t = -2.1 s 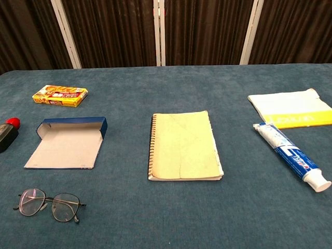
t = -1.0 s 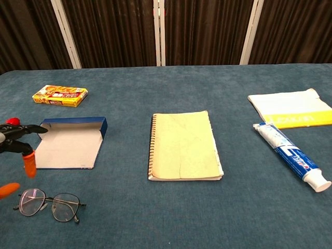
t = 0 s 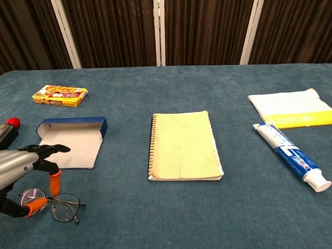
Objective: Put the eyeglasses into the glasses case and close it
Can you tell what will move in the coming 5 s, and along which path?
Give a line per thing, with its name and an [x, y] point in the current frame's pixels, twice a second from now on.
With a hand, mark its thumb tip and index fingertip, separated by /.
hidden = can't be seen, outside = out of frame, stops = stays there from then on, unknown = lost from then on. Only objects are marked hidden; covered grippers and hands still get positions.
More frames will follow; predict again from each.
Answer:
thin-framed eyeglasses: [50, 205] [47, 207] [51, 182] [62, 136] [68, 135] [67, 139] [67, 139] [69, 138] [70, 134] [72, 132] [75, 131]
left robot hand: [47, 200]/[54, 196] [47, 201]/[50, 198] [50, 178]/[52, 176] [61, 132]/[63, 130] [67, 131]/[71, 127] [67, 133]/[82, 112] [70, 151]/[92, 99] [74, 147]/[97, 97] [75, 139]/[98, 91] [73, 137]/[94, 90] [74, 137]/[93, 91]

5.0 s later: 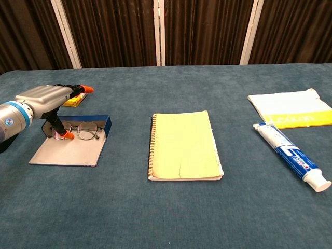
blue glasses case: [72, 140] [73, 140] [73, 140] [73, 140] [73, 140] [73, 140] [73, 140] [73, 140] [73, 138] [76, 132] [77, 128]
left robot hand: [74, 137]/[93, 91] [75, 130]/[92, 86] [77, 128]/[94, 81] [66, 136]/[84, 93] [53, 163]/[67, 142] [59, 164]/[71, 148] [64, 167]/[79, 148] [66, 168]/[80, 149] [67, 165]/[79, 149] [69, 152]/[79, 143] [68, 139]/[76, 137]

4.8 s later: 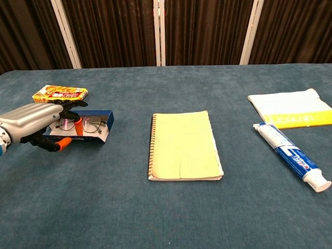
thin-framed eyeglasses: [80, 124] [75, 130] [66, 141] [59, 154] hidden hidden hidden hidden hidden hidden hidden
blue glasses case: [78, 126] [75, 132] [66, 142] [59, 155] [63, 156] [64, 156] [64, 156] [64, 156] [63, 154] stops
left robot hand: [71, 140]/[80, 137] [64, 138]/[70, 137] [49, 143]/[56, 142] [46, 149]/[53, 148] [54, 149]/[65, 138] [46, 149]/[80, 96] [45, 171]/[85, 127] [56, 165]/[76, 148] [56, 162]/[74, 146] [56, 162]/[74, 146] [45, 160]/[81, 108]

